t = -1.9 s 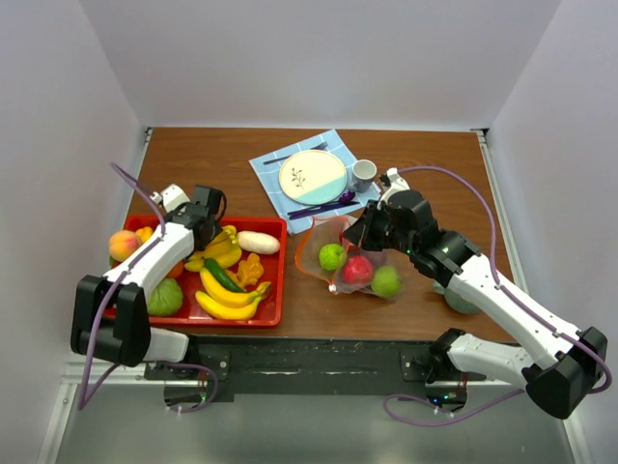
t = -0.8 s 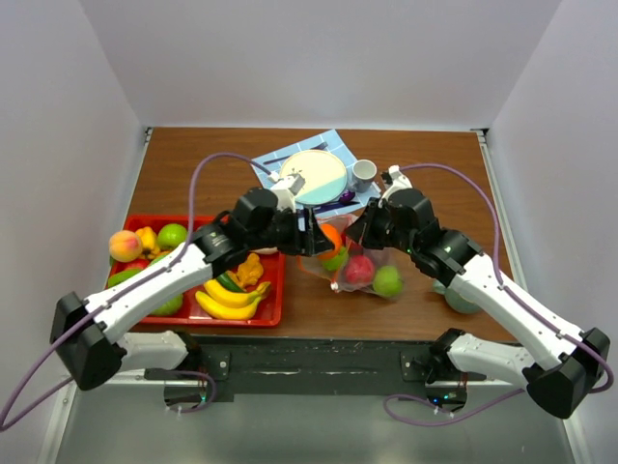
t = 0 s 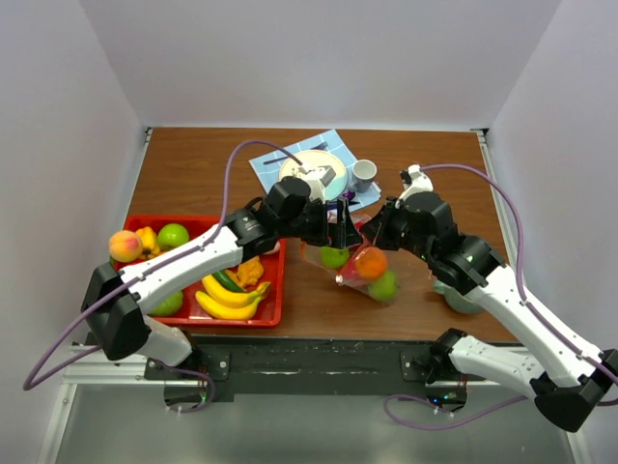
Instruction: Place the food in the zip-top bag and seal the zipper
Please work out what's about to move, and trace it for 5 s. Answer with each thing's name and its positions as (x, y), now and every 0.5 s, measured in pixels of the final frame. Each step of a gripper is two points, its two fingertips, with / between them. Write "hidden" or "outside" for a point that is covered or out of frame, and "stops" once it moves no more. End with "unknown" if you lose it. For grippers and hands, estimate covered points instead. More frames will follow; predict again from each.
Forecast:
orange: (371, 263) (370, 263) (369, 264) (369, 265) (369, 265) (369, 265) (369, 265) (367, 262) (372, 259) (367, 254) (363, 248)
dark green chili pepper: (223, 276) (223, 276) (223, 276) (223, 276) (224, 263) (238, 228) (291, 230) (333, 248) (343, 259) stops
round bumpy green fruit: (334, 254) (333, 257) (333, 259) (333, 261) (333, 261) (333, 261) (333, 261) (329, 266) (336, 278) hidden hidden
green apple: (382, 285) (383, 284) (385, 284) (386, 284) (386, 284) (386, 284) (386, 284) (382, 280) (391, 282) (384, 276) (378, 267)
small glossy red fruit: (354, 233) (353, 237) (352, 239) (351, 240) (351, 240) (351, 240) (351, 240) (350, 242) (352, 249) hidden hidden
robot's left gripper: (335, 236)/(361, 240) (257, 225)/(280, 222) (208, 272)/(227, 262) (210, 267)/(223, 260) (208, 248)/(218, 243) (218, 206)/(228, 202) (292, 208)/(301, 207) (331, 231)/(341, 233) (337, 253)/(348, 255) (342, 258)/(352, 261) (334, 256)/(360, 266)

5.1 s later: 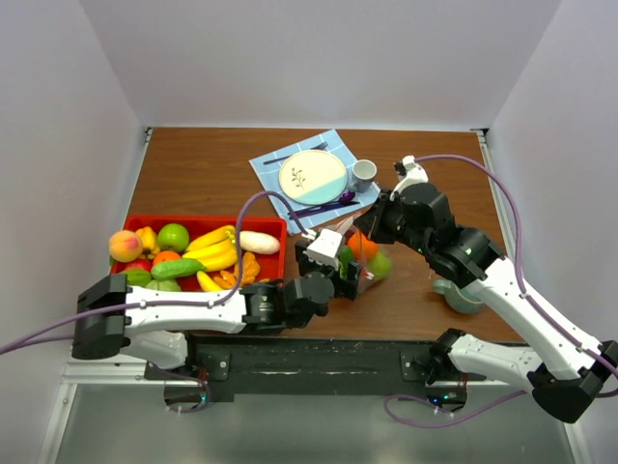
orange: (362, 246) (364, 252) (365, 253) (365, 254) stops
light green bumpy gourd: (177, 269) (177, 269) hidden hidden hidden hidden hidden (292, 246) (314, 272) (332, 269) (331, 266)
green apple: (378, 265) (378, 274) (378, 274) (378, 274) (379, 274) (379, 274) (379, 274) (380, 274) (380, 274) (380, 274) (375, 279)
robot's left gripper: (327, 253)/(359, 265) (289, 230)/(309, 231) (222, 257)/(242, 249) (188, 274)/(210, 253) (173, 282)/(193, 257) (179, 274)/(190, 258) (179, 248)/(192, 235) (266, 234)/(279, 235) (311, 281)/(321, 287) (329, 281)/(339, 284) (326, 276)/(337, 273)
robot's right gripper: (356, 221)/(356, 221) (354, 222)/(354, 222) (353, 222)/(353, 222) (349, 227)/(349, 227) (347, 229)/(347, 229) (345, 231)/(345, 231) (345, 231)/(345, 231) (347, 228)/(347, 228) stops

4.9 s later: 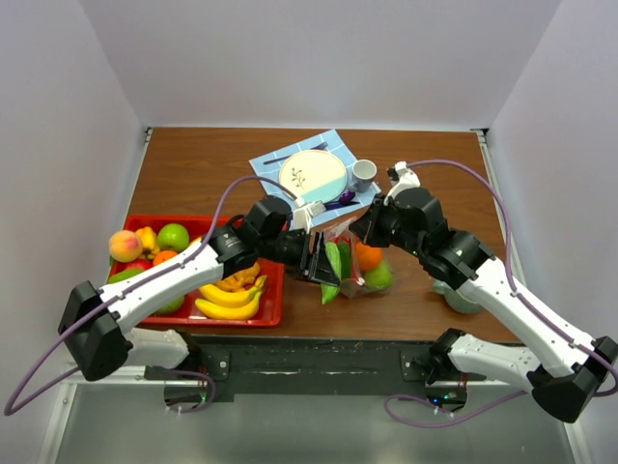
orange: (367, 255) (364, 269) (365, 270) (364, 269) (362, 267) stops
light green bumpy gourd: (331, 271) (332, 253) (333, 264) (327, 268) (320, 269) (308, 267) (305, 267) (311, 274) (311, 273) (312, 268) (316, 269)
round bumpy green fruit: (329, 271) (318, 265) (319, 268) (318, 272) (316, 273) (316, 271) (315, 271) (318, 276) stops
green apple: (378, 275) (369, 292) (370, 293) (371, 291) (369, 289) (368, 287) (366, 286) (368, 282) stops
robot's left gripper: (328, 282)/(339, 282) (330, 262)/(341, 255) (325, 264)/(342, 255) (317, 270)/(333, 265) (310, 266)/(321, 264) (292, 253)/(299, 253) (281, 270)/(287, 270) (294, 270)/(300, 271) stops

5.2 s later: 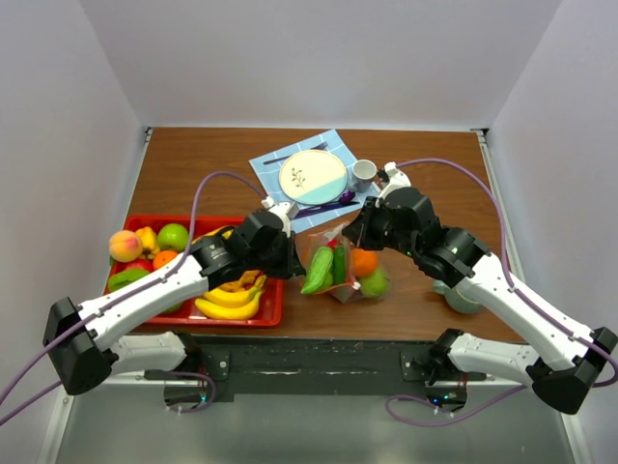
clear zip-top bag: (346, 264) (327, 257) (331, 249) (350, 245) (333, 254) (339, 249) (339, 248) (344, 252) (353, 258) (358, 242) (368, 237)
orange: (363, 262) (345, 261) hidden (351, 230) hidden hidden hidden hidden (383, 263) hidden (388, 244)
dark green chili pepper: (339, 264) (330, 258) (345, 243) (360, 235) (349, 255) (352, 256) hidden hidden (360, 264) (357, 234) (379, 244)
light green bumpy gourd: (318, 270) (328, 240) (333, 242) (349, 238) (340, 239) (347, 235) (341, 233) (335, 231) (337, 228) (340, 224) (365, 208)
round bumpy green fruit: (321, 276) (306, 254) (306, 254) (334, 256) (315, 248) (322, 237) (323, 237) (326, 242) (331, 252) (338, 246) (352, 224)
red apple: (344, 276) (306, 276) (314, 274) (353, 265) (321, 274) (331, 263) (330, 263) (335, 268) (351, 275) (361, 260) (358, 249)
green apple: (373, 281) (336, 290) (333, 280) (361, 258) (342, 285) (357, 279) (356, 279) (364, 283) (383, 285) (386, 261) (381, 272)
small glossy red fruit: (333, 248) hidden hidden hidden hidden (327, 225) (327, 225) hidden hidden hidden hidden
robot's left gripper: (304, 271)/(304, 271) (317, 240)/(317, 240) (323, 235)/(323, 235) (333, 253)/(333, 253) (327, 237)/(327, 237) (313, 225)/(313, 225) (316, 224)/(316, 224) (321, 218)/(322, 218) (301, 224)/(309, 223) (298, 235)/(320, 238) (320, 233)/(331, 239)
robot's right gripper: (344, 231)/(344, 231) (356, 218)/(356, 218) (360, 213)/(360, 213) (354, 203)/(354, 203) (339, 229)/(341, 229) (334, 231)/(354, 223) (339, 274)/(363, 259) (353, 254)/(353, 253) (358, 241)/(358, 240) (369, 232)/(369, 232) (381, 227)/(382, 227)

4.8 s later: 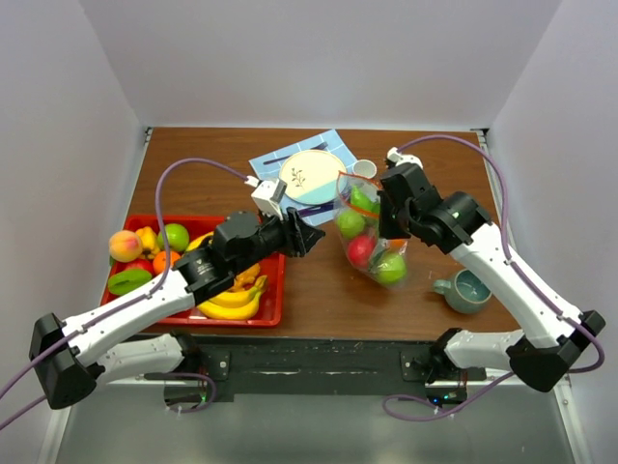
clear zip-top bag: (371, 233) (363, 247) (360, 253) (359, 254) (357, 255) (355, 256) (356, 256) (355, 256) (355, 255) (356, 259) (357, 265)
orange: (392, 238) (378, 258) (373, 267) (371, 269) (368, 272) (366, 273) (367, 273) (367, 271) (369, 268) (369, 273) (368, 281)
dark green chili pepper: (379, 244) hidden hidden hidden hidden (365, 254) (365, 254) (364, 254) (363, 252) (362, 257) (360, 265)
light green bumpy gourd: (365, 203) (365, 217) (365, 224) (365, 225) (365, 226) (365, 227) (365, 227) (365, 226) (365, 224) (369, 232) (374, 244)
red apple: (362, 250) (350, 246) (344, 246) (342, 248) (340, 249) (339, 250) (339, 251) (339, 252) (337, 256) (338, 258) (337, 261)
green apple: (390, 269) (361, 279) (349, 285) (346, 288) (343, 290) (342, 291) (343, 292) (345, 291) (349, 293) (346, 294) (340, 297)
robot's left gripper: (312, 227)/(324, 232) (342, 259)/(349, 265) (347, 254)/(357, 262) (349, 250)/(359, 259) (347, 250)/(357, 257) (352, 253)/(352, 253) (352, 252)/(352, 252) (353, 253)/(353, 253) (352, 252)/(352, 252) (350, 259)/(350, 259) (344, 266)/(344, 266)
robot's right gripper: (382, 226)/(382, 226) (368, 233)/(369, 233) (358, 240)/(359, 241) (356, 242)/(356, 242) (354, 246)/(354, 246) (353, 246)/(354, 247) (347, 244)/(362, 256) (346, 244)/(355, 252) (349, 248)/(351, 249) (351, 251)/(353, 252) (360, 241)/(361, 242)

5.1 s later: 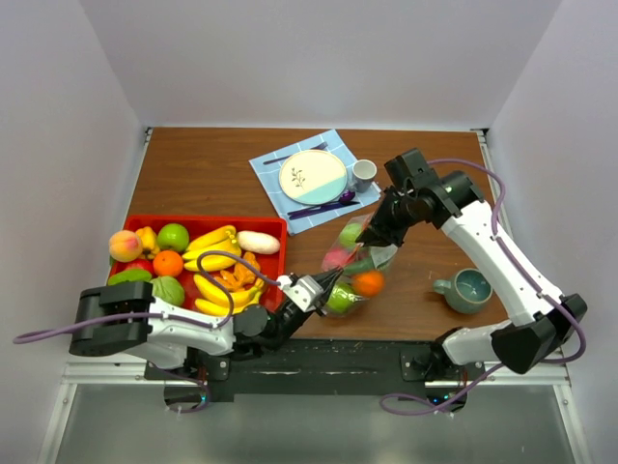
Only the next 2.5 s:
clear zip-top bag: (357, 266) (357, 272) (359, 272) (375, 267) (385, 262) (386, 258)
orange: (368, 282) (358, 293) (360, 294) (377, 290) (389, 278) (392, 266)
dark green chili pepper: (359, 266) (352, 274) (352, 274) (369, 271) (376, 263) (374, 255)
light green bumpy gourd: (375, 246) (377, 265) (379, 266) (396, 261) (406, 249) (406, 238)
round bumpy green fruit: (353, 236) (358, 245) (364, 247) (379, 244) (387, 243) hidden
red apple: (337, 262) (333, 265) (336, 264) (352, 262) (383, 266) (412, 273)
green apple: (339, 298) (329, 301) (329, 301) (346, 299) (365, 295) (378, 291)
robot's left gripper: (343, 268)/(343, 268) (330, 271)/(330, 271) (325, 275)/(325, 275) (333, 276)/(333, 276) (350, 266)/(373, 285) (301, 240)/(336, 251)
robot's right gripper: (360, 240)/(362, 242) (377, 234)/(378, 235) (399, 224)/(400, 225) (419, 216)/(421, 218) (433, 195)/(434, 197) (385, 178)/(412, 195)

